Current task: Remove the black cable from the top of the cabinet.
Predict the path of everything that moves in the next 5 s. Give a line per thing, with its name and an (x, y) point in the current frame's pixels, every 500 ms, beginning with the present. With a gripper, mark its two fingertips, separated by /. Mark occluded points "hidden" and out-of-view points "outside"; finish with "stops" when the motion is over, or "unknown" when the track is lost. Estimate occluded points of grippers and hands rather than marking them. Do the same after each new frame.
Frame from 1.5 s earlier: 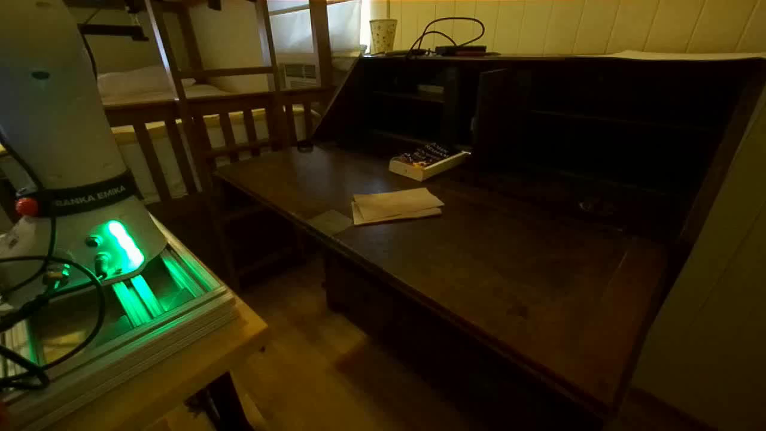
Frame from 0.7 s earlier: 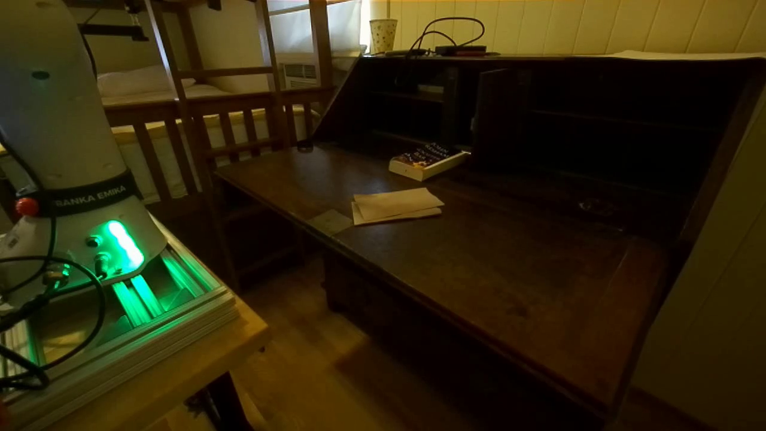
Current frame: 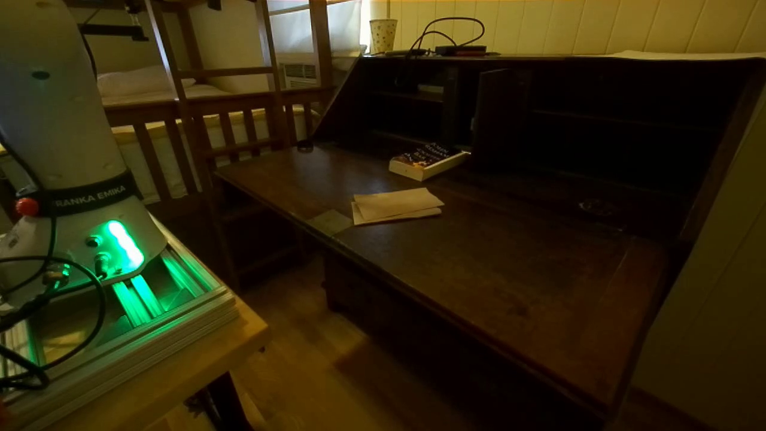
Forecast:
gripper: outside/(219, 9) outside/(226, 5) outside outside outside outside outside outside outside/(429, 6) (467, 36)/(441, 42) (460, 30)/(434, 37)

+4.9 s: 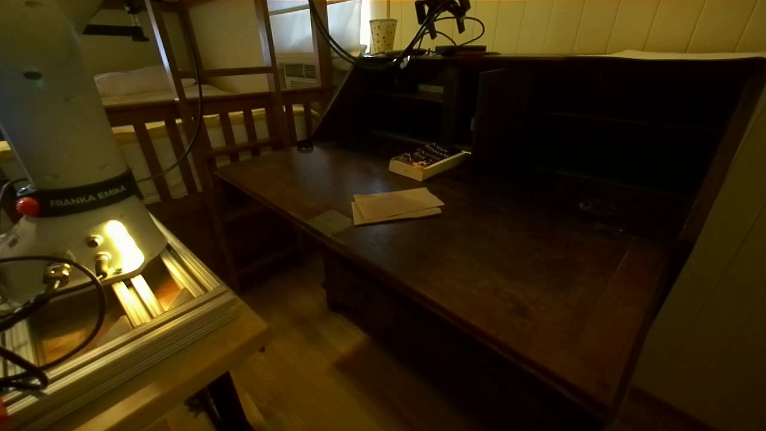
gripper: (461, 32)/(436, 38) (460, 30)/(435, 37) (460, 29)/(435, 36) (460, 28)/(436, 34) (457, 42)/(434, 44) (457, 48)/(435, 47) (451, 52)/(437, 51) (451, 30)/(435, 31) outside (441, 0)/(418, 8) (450, 18)/(421, 26)

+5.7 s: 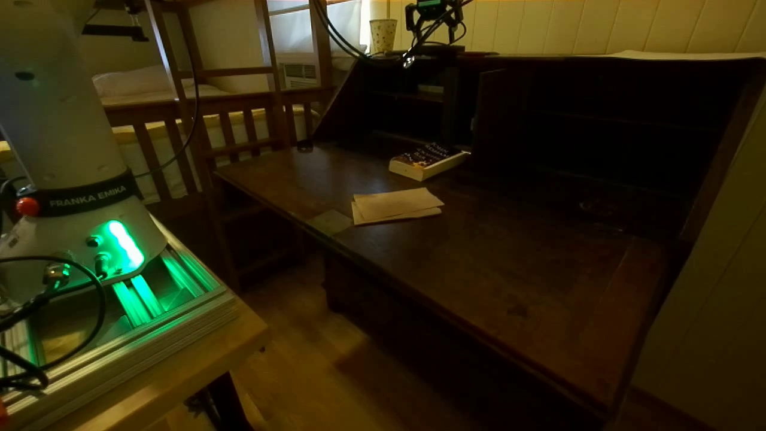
black cable with adapter: (438, 42) (438, 43) (434, 44) (433, 44) (421, 42) (407, 69) (410, 127) (398, 134) stops
black and white marker: (407, 53) (407, 53) (407, 53) (407, 53) (403, 53) (399, 53) (386, 72) (349, 141) stops
gripper: (451, 42)/(422, 46) (450, 51)/(422, 52) (447, 57)/(428, 57) (446, 57)/(428, 57) (441, 42)/(423, 43) (419, 21)/(400, 25) (389, 38)/(368, 41) (400, 77)/(382, 78) (416, 81)/(399, 82) (427, 83)/(411, 84) (435, 87)/(418, 88)

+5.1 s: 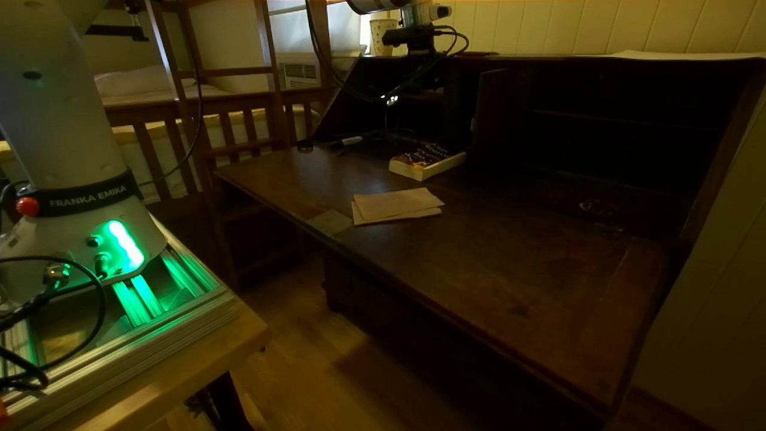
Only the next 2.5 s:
gripper: (434, 90)/(418, 90) (434, 93)/(418, 94) (435, 93)/(420, 93) (438, 90)/(416, 90) (423, 76)/(399, 76) (395, 43)/(370, 45)

